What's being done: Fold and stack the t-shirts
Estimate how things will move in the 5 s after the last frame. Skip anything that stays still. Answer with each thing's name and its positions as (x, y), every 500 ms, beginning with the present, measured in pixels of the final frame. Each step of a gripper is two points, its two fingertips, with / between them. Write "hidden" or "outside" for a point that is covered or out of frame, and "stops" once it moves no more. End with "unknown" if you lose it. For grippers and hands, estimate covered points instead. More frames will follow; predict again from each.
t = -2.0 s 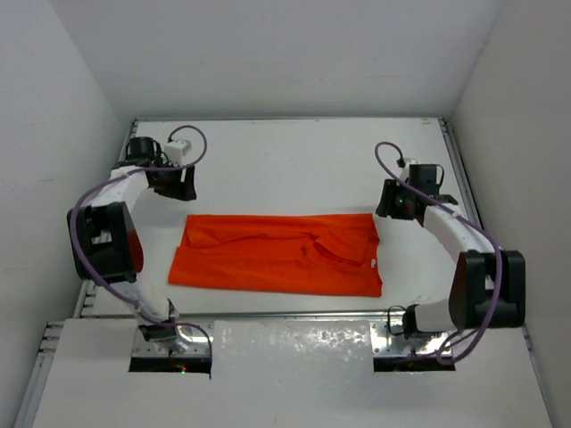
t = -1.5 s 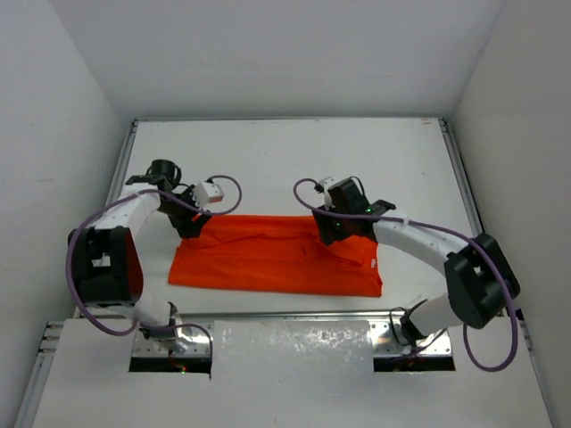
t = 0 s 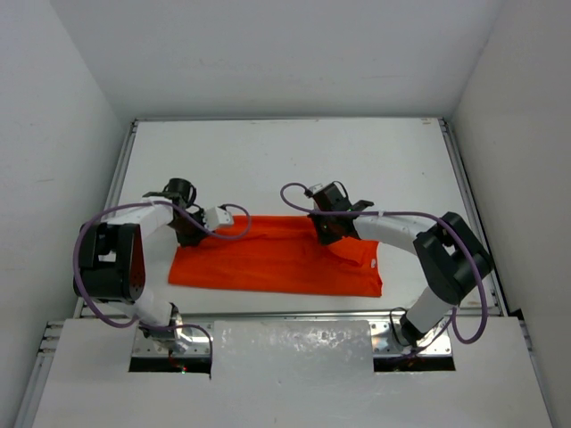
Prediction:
robot's left gripper: (197, 243)/(198, 246) (197, 230)/(197, 232) (194, 231)/(194, 232) (190, 240)/(191, 244) (184, 216)/(186, 225) (257, 193)/(259, 208) (314, 236)/(317, 249) (316, 244)/(319, 258) (327, 207)/(335, 235) (200, 191)/(223, 204) (179, 210)/(204, 219)
robot's right gripper: (320, 241)/(321, 240) (323, 243)/(324, 242) (324, 247)/(324, 246) (318, 259)/(323, 255) (302, 254)/(309, 246) (345, 249)/(346, 249) (356, 259)/(357, 259) (368, 263)/(369, 263) (372, 222)/(380, 224) (364, 226)/(369, 228) (373, 228)/(373, 228)

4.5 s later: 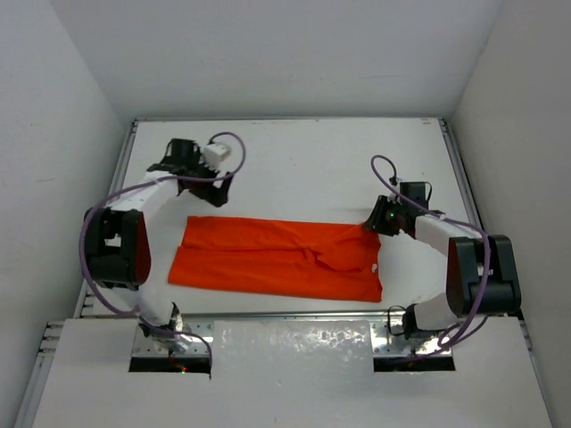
orange t-shirt: (280, 259) (279, 256) (278, 255) (278, 255) (278, 254) (279, 252) (280, 246) (286, 229) (292, 212) (294, 207) (294, 207)
robot's left gripper: (207, 186)/(230, 201) (178, 211)/(203, 220) (180, 207)/(205, 217) (183, 192)/(207, 203) (178, 181)/(203, 190) (176, 182)/(201, 191) (174, 179)/(200, 189) (177, 179)/(202, 190) (192, 182)/(215, 195) (195, 179)/(217, 192) (188, 175)/(213, 188)
robot's right gripper: (364, 226)/(370, 228) (372, 228)/(372, 228) (369, 232)/(377, 235) (374, 226)/(394, 231) (372, 273)/(389, 279) (363, 291)/(371, 295) (374, 267)/(375, 267) (373, 186)/(373, 186) (361, 150)/(373, 152) (371, 146)/(388, 151) (323, 233)/(339, 238)

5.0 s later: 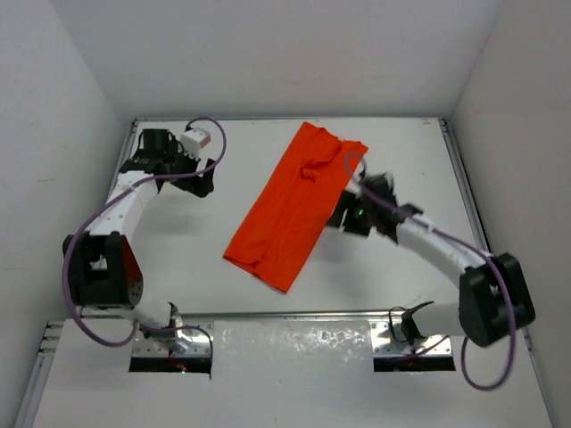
orange t-shirt: (294, 207) (294, 207) (294, 207) (302, 212) (312, 218) (317, 221) (317, 221) (319, 203) (321, 190) (322, 184) (321, 183)
robot's left gripper: (189, 175)/(214, 188) (189, 181)/(214, 195) (191, 183)/(215, 197) (224, 192)/(236, 218) (272, 265)/(249, 288) (285, 283)/(266, 293) (281, 288)/(279, 289) (298, 255)/(297, 257) (301, 193)/(301, 195) (297, 175)/(298, 177) (297, 174)/(298, 177)
robot's right gripper: (329, 222)/(345, 227) (289, 270)/(305, 277) (285, 273)/(287, 274) (316, 277)/(316, 278) (339, 288)/(342, 289) (337, 293)/(347, 295) (341, 301)/(343, 302) (343, 257)/(343, 257) (358, 205)/(359, 205) (354, 186)/(354, 186) (352, 190)/(354, 191)

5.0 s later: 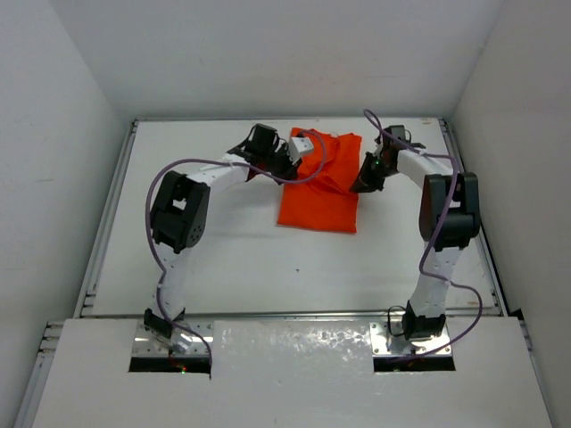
orange t-shirt: (321, 183) (321, 183) (321, 183) (321, 183) (321, 182) (323, 189) (315, 226) (312, 250) (303, 251) (305, 246) (303, 238)
robot's left gripper: (297, 174)/(298, 177) (283, 161)/(295, 173) (283, 155)/(286, 174) (290, 210)/(280, 230) (285, 216)/(283, 219) (282, 220)/(282, 222) (274, 250)/(273, 253) (272, 248)/(271, 251) (266, 225)/(267, 227) (274, 216)/(275, 217) (273, 205)/(276, 208)
robot's right gripper: (352, 190)/(354, 191) (369, 176)/(375, 180) (364, 195)/(379, 201) (346, 222)/(360, 228) (347, 225)/(349, 226) (348, 232)/(348, 232) (355, 267)/(355, 267) (358, 271)/(359, 271) (346, 248)/(346, 248) (348, 235)/(349, 235) (345, 214)/(352, 220)

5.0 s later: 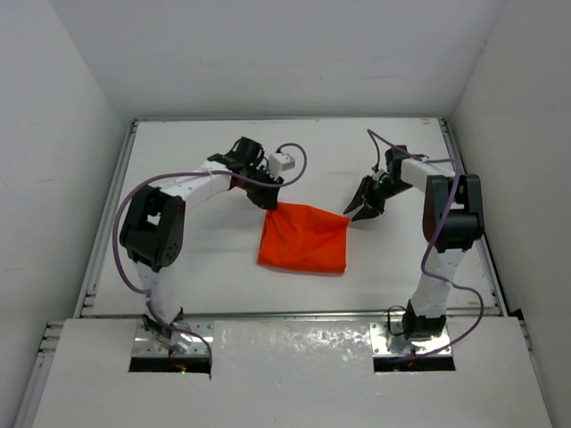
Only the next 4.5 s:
orange t-shirt: (303, 238) (303, 238) (303, 238) (302, 232) (303, 223) stops
robot's left gripper: (273, 204)/(276, 208) (252, 185)/(265, 191) (280, 200)/(287, 205) (264, 201)/(273, 205) (252, 173)/(264, 178) (266, 208)/(277, 214) (260, 233)/(271, 238) (251, 216)/(264, 222) (203, 175)/(219, 175) (159, 193)/(176, 190)
robot's right gripper: (345, 214)/(352, 220) (366, 185)/(373, 188) (337, 218)/(338, 218) (334, 213)/(335, 213) (341, 196)/(344, 196) (337, 228)/(338, 229) (341, 244)/(342, 244) (354, 236)/(355, 236) (399, 206)/(410, 212) (415, 218)/(433, 231)

